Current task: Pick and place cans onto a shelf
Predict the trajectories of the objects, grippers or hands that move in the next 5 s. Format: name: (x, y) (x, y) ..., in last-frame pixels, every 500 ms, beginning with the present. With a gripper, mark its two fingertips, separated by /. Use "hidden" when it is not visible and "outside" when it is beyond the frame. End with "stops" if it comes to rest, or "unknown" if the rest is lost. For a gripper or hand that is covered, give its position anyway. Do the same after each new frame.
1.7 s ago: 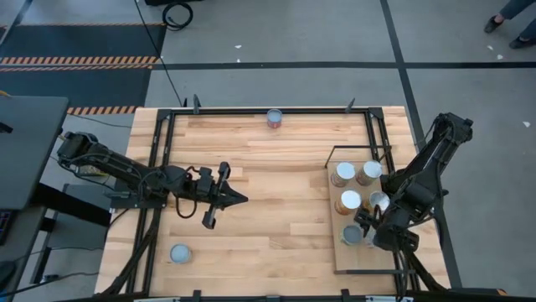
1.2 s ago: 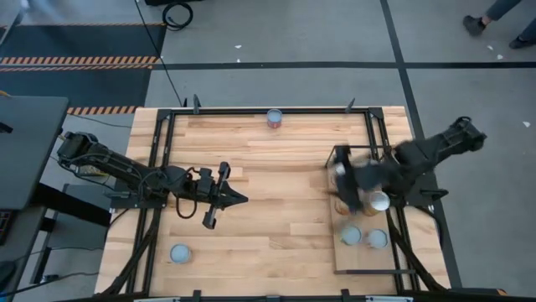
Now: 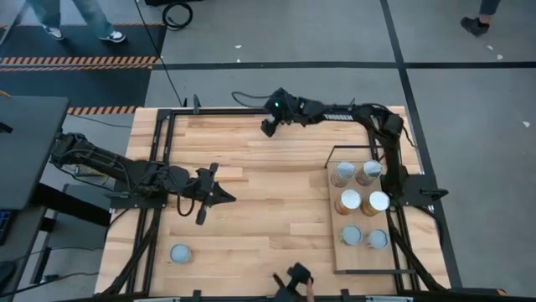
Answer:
red-labelled short can: (274, 118) (274, 118) (274, 118) (278, 128) (285, 145) (290, 156) (292, 157) (294, 158) (296, 159) (298, 167) (348, 206)
robot's right gripper: (263, 122)/(274, 109) (266, 121)/(278, 109) (266, 120)/(276, 111) (270, 126)/(279, 117) (282, 150)/(290, 139) (283, 159)/(291, 147) (285, 160)/(293, 148) (287, 165)/(293, 152) (290, 167)/(297, 155) (294, 170)/(302, 158) (337, 210)/(351, 200)

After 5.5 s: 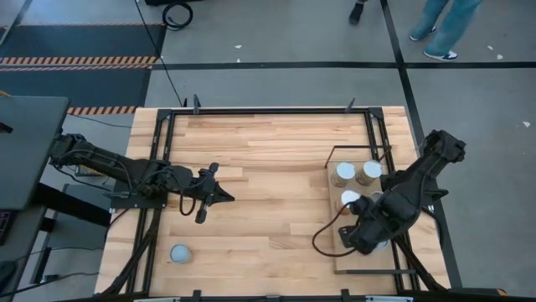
red-labelled short can: (376, 242) (358, 258) (356, 255) (354, 252) (352, 253) stops
robot's right gripper: (357, 242)/(375, 237) (349, 255)/(368, 252) (346, 251)/(365, 249) (345, 248)/(363, 246) (343, 249)/(361, 247) (343, 252)/(364, 250) (352, 250)/(371, 246) (374, 246)/(382, 243) (380, 241)/(380, 241) (380, 239)/(380, 239) (380, 235)/(381, 235)

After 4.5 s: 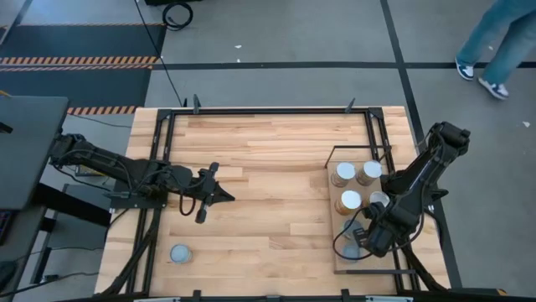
robot's right gripper: (380, 239)/(380, 239) (380, 234)/(380, 234) (380, 232)/(380, 232) (382, 234)/(382, 234) (381, 215)/(381, 215) (381, 200)/(381, 200) stops

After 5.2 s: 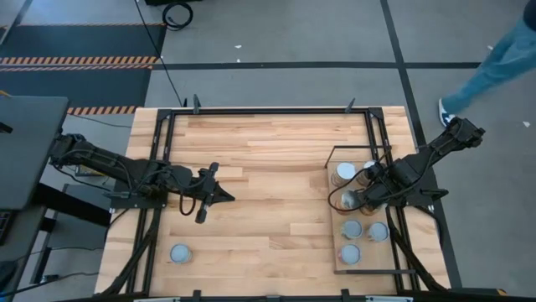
pale-labelled short can: (180, 253) (180, 253) (180, 253) (180, 253) (180, 253) (180, 253) (180, 253) (190, 254) (221, 246) (263, 232) (275, 224)
robot's left gripper: (234, 199)/(234, 200) (234, 199)/(234, 200) (226, 194)/(225, 195) (215, 201)/(215, 202) (188, 236)/(188, 237) (156, 258)/(156, 258) (161, 253)/(160, 259) (181, 255)/(179, 267) (215, 241)/(214, 255) (257, 224)/(256, 236) (248, 208)/(248, 217)
robot's right gripper: (377, 199)/(378, 199) (374, 195)/(374, 195) (325, 173)/(325, 172) (282, 168)/(283, 167) (253, 183)/(254, 182) (241, 195)/(241, 194) (239, 199)/(240, 198) (241, 208)/(241, 207) (250, 232)/(250, 231) (262, 245)/(262, 240) (272, 246)/(268, 231)

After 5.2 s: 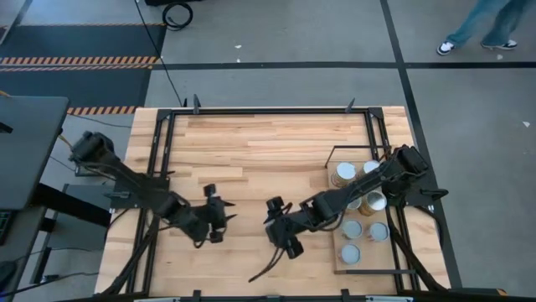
pale-labelled short can: (275, 225) hidden hidden hidden hidden hidden hidden (376, 242) (376, 245) (376, 247) hidden
robot's left gripper: (235, 205)/(237, 214) (228, 207)/(230, 216) (229, 206)/(231, 215) (229, 206)/(232, 214) (229, 205)/(232, 214) (230, 200)/(232, 208) (232, 193)/(234, 202) stops
robot's right gripper: (272, 242)/(265, 224) (279, 236)/(265, 221) (283, 233)/(268, 221) (282, 232)/(268, 220) (281, 226)/(273, 210) (293, 217)/(297, 199) (332, 223)/(348, 212) (364, 244)/(383, 237) (376, 248)/(396, 243) (372, 253)/(390, 246) (371, 257)/(389, 250)

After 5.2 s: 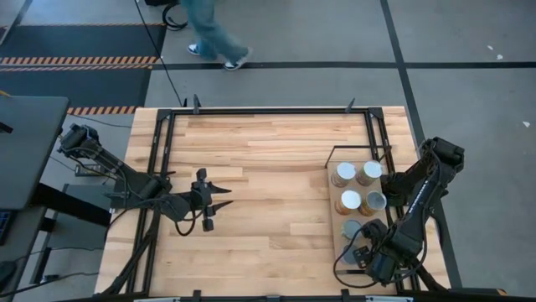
robot's right gripper: (371, 258)/(390, 251) (374, 258)/(394, 251) (382, 261)/(389, 258) (379, 261)/(379, 260) (396, 259)/(396, 259) (384, 263)/(384, 263) (385, 263)/(385, 262) (357, 250)/(357, 250) (352, 259)/(352, 259) stops

